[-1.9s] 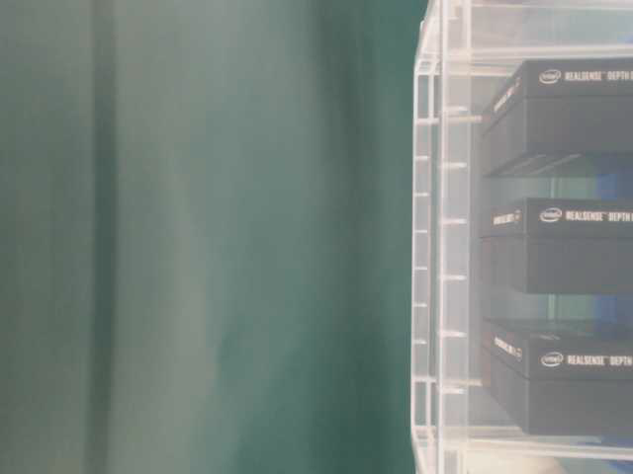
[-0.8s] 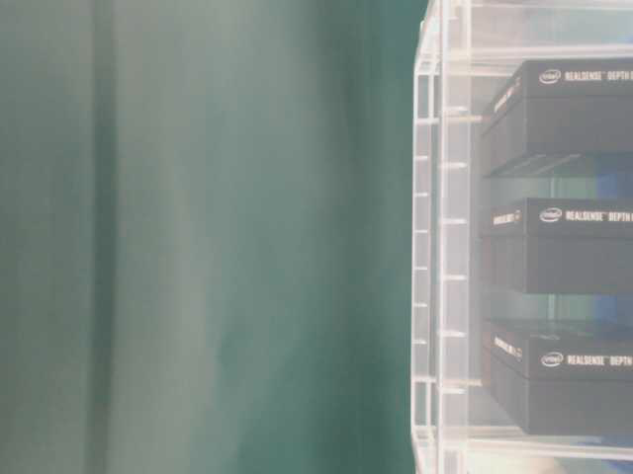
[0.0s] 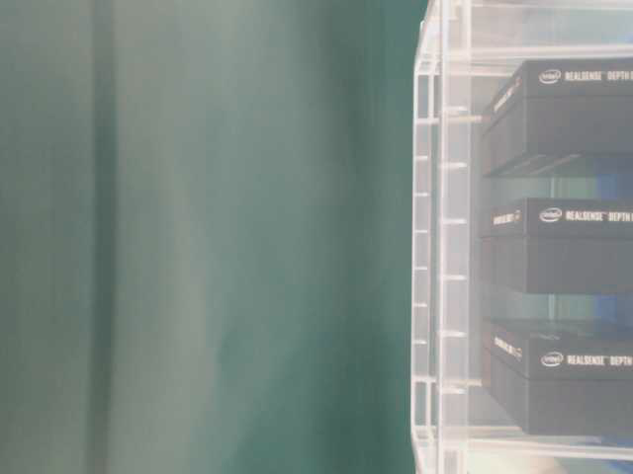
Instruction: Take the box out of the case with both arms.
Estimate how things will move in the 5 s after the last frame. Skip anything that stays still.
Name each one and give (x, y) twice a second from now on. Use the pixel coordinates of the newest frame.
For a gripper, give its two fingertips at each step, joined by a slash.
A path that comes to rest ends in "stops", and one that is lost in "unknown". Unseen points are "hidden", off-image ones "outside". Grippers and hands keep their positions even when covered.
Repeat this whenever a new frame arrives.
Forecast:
left gripper: outside outside (283, 341)/(292, 427) (289, 324)/(299, 410) (298, 308)/(307, 394) (303, 306)/(312, 393) (308, 305)/(316, 392) (310, 304)/(318, 391) (311, 304)/(318, 391) (311, 304)/(318, 391) (321, 306)/(328, 393)
right gripper: outside outside (326, 92)/(315, 177) (328, 93)/(316, 178) (330, 96)/(318, 181) (332, 99)/(320, 184) (334, 102)/(322, 187) (335, 102)/(323, 187) (335, 101)/(323, 187) (336, 99)/(323, 185) (348, 101)/(338, 188)

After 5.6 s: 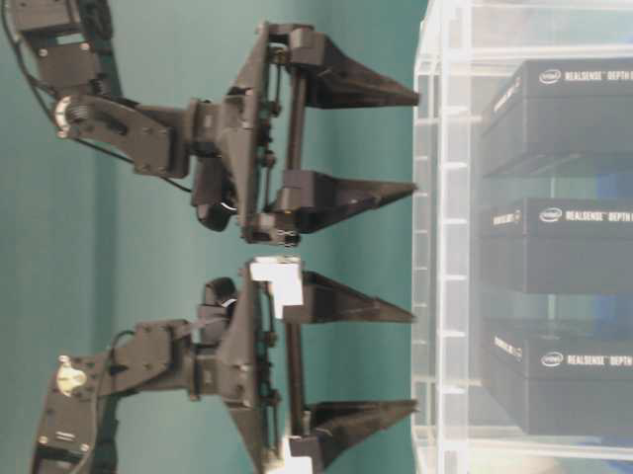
black RealSense camera box: (564, 118) (564, 120) (564, 126) (564, 131) (564, 125) (564, 123) (544, 119) (427, 121) (329, 127) (270, 126) (250, 123)
black RealSense camera box: (564, 375) (564, 375) (564, 374) (564, 375) (564, 380) (564, 382) (546, 405) (450, 388) (332, 383) (251, 381) (229, 378)
left gripper: (414, 318)/(416, 405) (471, 321)/(472, 408) (506, 322)/(506, 409) (510, 323)/(509, 409) (510, 330)/(509, 412) (510, 332)/(509, 414) (483, 350)/(481, 428) (386, 334)/(385, 415) (277, 330)/(277, 413) (205, 331)/(207, 414) (185, 329)/(188, 413)
right gripper: (418, 100)/(416, 188) (473, 95)/(471, 180) (509, 98)/(505, 181) (515, 103)/(508, 185) (515, 98)/(508, 175) (515, 96)/(508, 173) (489, 91)/(484, 169) (393, 100)/(386, 176) (296, 102)/(287, 178) (236, 97)/(226, 173) (220, 95)/(209, 169)

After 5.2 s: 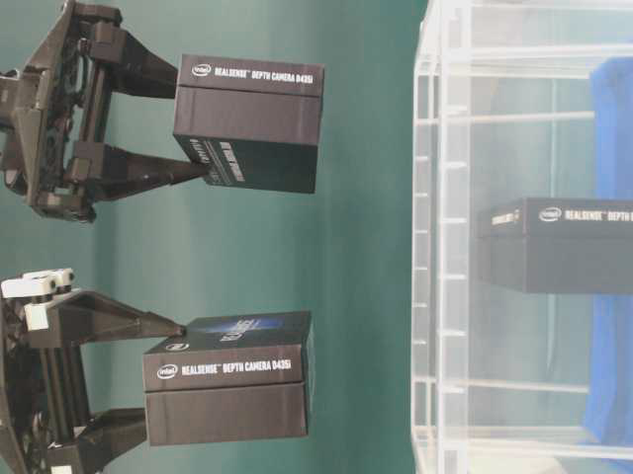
black RealSense camera box: (249, 122) (249, 121) (249, 121) (250, 119) (236, 107) (203, 61) (176, 29) (158, 8) (162, 8) (189, 10) (216, 12)
black RealSense camera box: (229, 379) (229, 379) (230, 380) (230, 380) (214, 400) (163, 437) (151, 457) (148, 469) (159, 470) (207, 470) (255, 470)
left gripper: (185, 330)/(188, 414) (185, 330)/(188, 414) (186, 330)/(189, 414) (186, 331)/(189, 415) (169, 339)/(170, 431) (111, 365)/(111, 467) (66, 410)/(63, 472) (34, 449)/(29, 472) (43, 454)/(39, 472) (91, 455)/(88, 472) (139, 455)/(136, 472)
right gripper: (220, 95)/(209, 169) (220, 94)/(209, 168) (220, 93)/(209, 168) (220, 92)/(209, 166) (203, 77)/(192, 162) (166, 20)/(154, 128) (121, 4)/(107, 81) (87, 0)/(71, 42) (93, 0)/(79, 43) (121, 0)/(107, 52) (148, 0)/(135, 60)

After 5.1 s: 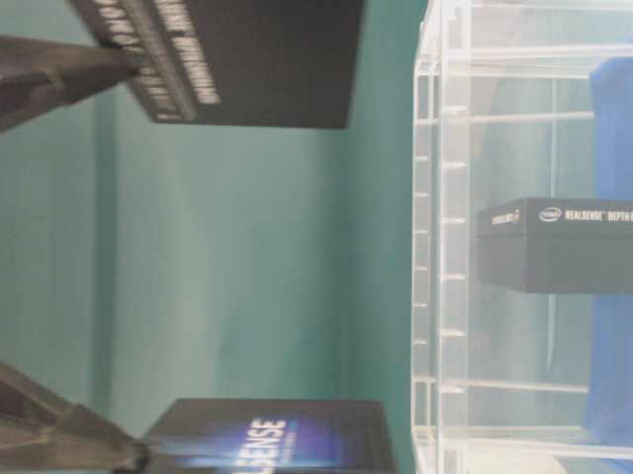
black RealSense camera box: (220, 12) (433, 30) (581, 48) (618, 54) hidden hidden hidden hidden hidden hidden hidden
black RealSense camera box: (262, 470) (469, 472) (593, 467) (630, 459) hidden hidden hidden hidden hidden hidden hidden
left gripper: (146, 455)/(143, 472) (365, 467)/(360, 472) (560, 469)/(558, 472) (631, 468)/(631, 472) (631, 457)/(631, 472) (585, 460)/(582, 472) (365, 471)/(358, 472) outside outside outside outside
right gripper: (152, 0)/(139, 61) (359, 0)/(350, 71) (562, 0)/(559, 60) (631, 0)/(631, 47) (631, 0)/(631, 66) (572, 0)/(568, 67) (378, 0)/(368, 62) (252, 0)/(241, 50) (230, 0)/(217, 30) (208, 0)/(193, 9) outside

